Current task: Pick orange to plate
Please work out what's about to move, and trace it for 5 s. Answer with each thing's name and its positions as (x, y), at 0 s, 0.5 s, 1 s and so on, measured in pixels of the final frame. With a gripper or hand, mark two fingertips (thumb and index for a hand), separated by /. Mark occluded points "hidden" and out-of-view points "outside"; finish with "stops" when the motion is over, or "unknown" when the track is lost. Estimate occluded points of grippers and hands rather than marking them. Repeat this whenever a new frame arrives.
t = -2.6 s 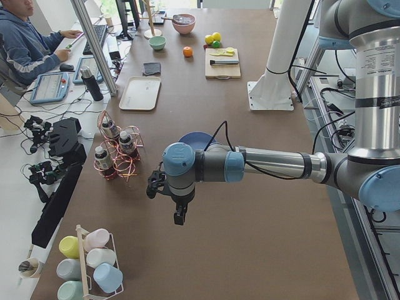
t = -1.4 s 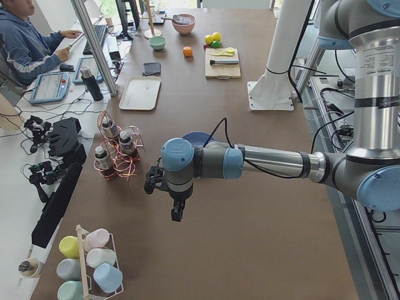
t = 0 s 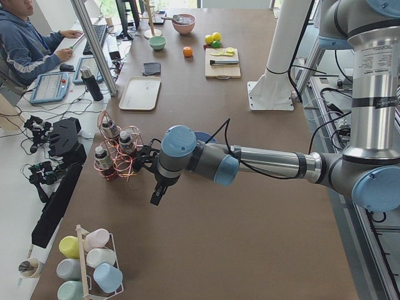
blue plate: (198, 149) (198, 149) (198, 149) (198, 149) (198, 149) (198, 149) (199, 147) (192, 127) (190, 111) (192, 101) (194, 91)
robot's left gripper: (157, 202)/(167, 181) (160, 185)/(169, 166) (174, 174)/(180, 157) (185, 171)/(188, 156) (189, 172)/(192, 160) (191, 171)/(193, 161) (193, 167)/(194, 165) (190, 146)/(191, 145) (187, 113)/(187, 112) (192, 104)/(192, 103) (191, 104)/(191, 101)
robot's right gripper: (199, 1)/outside (193, 7)/(192, 2) (189, 21)/(191, 15) (190, 28)/(192, 23) stops

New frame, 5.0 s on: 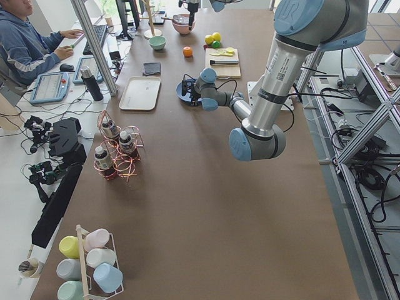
orange: (188, 52) (188, 52) (188, 52) (188, 52) (188, 52) (187, 52) (187, 52) (187, 59) (188, 72) (190, 81) (192, 89)
robot's left gripper: (190, 105)/(190, 100) (180, 114)/(181, 100) (161, 151)/(168, 136) (164, 195)/(172, 176) (167, 198)/(175, 179) (168, 198)/(176, 179) (168, 199)/(176, 179) (168, 199)/(176, 179) (168, 199)/(176, 179) (170, 198)/(178, 179) (172, 199)/(179, 179)
robot's right gripper: (190, 31)/(191, 26) (187, 37)/(188, 31) (185, 41)/(186, 35) (183, 46)/(184, 40) (185, 52)/(185, 45) (186, 56)/(186, 50) (187, 59)/(187, 53) (186, 60)/(186, 55) (186, 78)/(188, 72) (187, 91)/(190, 84) (189, 93)/(193, 85)

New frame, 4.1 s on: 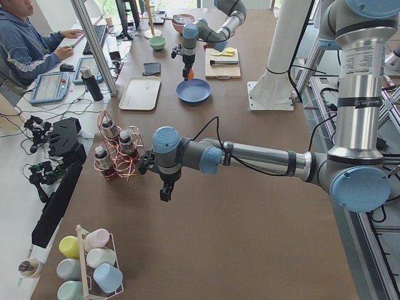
orange: (188, 74) (190, 83) (192, 90) stops
white stick with green handle: (77, 41) (77, 41) (77, 41) (77, 41) (76, 41) (75, 40) (73, 37) stops
hand on the left: (70, 47)/(74, 49) (70, 47)/(74, 49) (70, 47)/(74, 49) (70, 46)/(74, 48) (70, 45)/(74, 47) (68, 44)/(72, 46) (64, 40)/(68, 42) (60, 37)/(64, 40) (62, 41)/(65, 43) stops
robot's left gripper: (168, 199)/(176, 179) (170, 198)/(178, 179) (172, 199)/(179, 179) (172, 200)/(180, 180) (181, 210)/(187, 189) (183, 218)/(190, 196) (183, 221)/(190, 198) (183, 221)/(190, 198) (188, 224)/(194, 201) (190, 227)/(196, 203) (191, 228)/(197, 204)
robot's right gripper: (186, 81)/(189, 75) (188, 92)/(191, 85) (189, 93)/(193, 84) (184, 81)/(188, 73) (175, 55)/(179, 48) (176, 30)/(177, 22) (190, 13)/(189, 7) (204, 6)/(203, 1) stops

